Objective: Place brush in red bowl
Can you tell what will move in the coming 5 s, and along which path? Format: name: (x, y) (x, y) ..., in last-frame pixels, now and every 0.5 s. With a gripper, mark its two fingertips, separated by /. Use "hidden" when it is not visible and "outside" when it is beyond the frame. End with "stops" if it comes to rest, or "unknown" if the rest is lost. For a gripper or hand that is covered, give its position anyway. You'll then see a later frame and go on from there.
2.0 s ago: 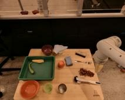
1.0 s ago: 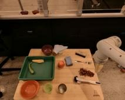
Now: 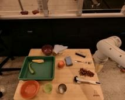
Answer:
robot's right gripper: (96, 72)/(93, 58) (96, 72)/(93, 58) (95, 73)/(96, 59) (92, 75)/(96, 62) (90, 79)/(92, 67) (90, 80)/(92, 67) (90, 82)/(92, 69) (89, 87)/(91, 74) (87, 90)/(89, 77) (86, 89)/(87, 77) (86, 89)/(87, 78)

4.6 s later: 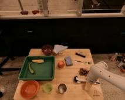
white dish brush with black bristles: (87, 81) (87, 81) (87, 81) (90, 84) (93, 85) (90, 85) (85, 84) (83, 84) (82, 84) (79, 85) (70, 86)
robot's right gripper: (86, 89)/(87, 77) (86, 89)/(87, 78) (86, 84)/(87, 81) (88, 84)/(88, 84) (93, 86)/(93, 86) (90, 86)/(90, 85) (84, 85)/(84, 84) (81, 84)/(81, 83) (81, 84)/(81, 83) (79, 85)/(79, 84) (71, 85)/(71, 84)

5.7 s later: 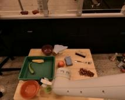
white dish brush with black bristles: (55, 86) (52, 87) (47, 88) (41, 89) (37, 90) (34, 89) (32, 89) (31, 88) (29, 88) (28, 88) (28, 88)
robot's right gripper: (56, 85)/(56, 84) (52, 86)/(53, 85) (52, 86)/(52, 85) (42, 88)/(43, 87) (39, 89)/(39, 88) (34, 91)/(34, 90) (31, 90)/(32, 89) (30, 90)/(30, 89) (28, 91)/(29, 90) (27, 90)/(28, 89) (26, 93)/(29, 87)

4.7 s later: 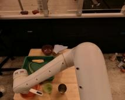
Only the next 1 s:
robot's right gripper: (27, 90)/(28, 89) (25, 95)/(30, 85) (24, 98)/(31, 82)

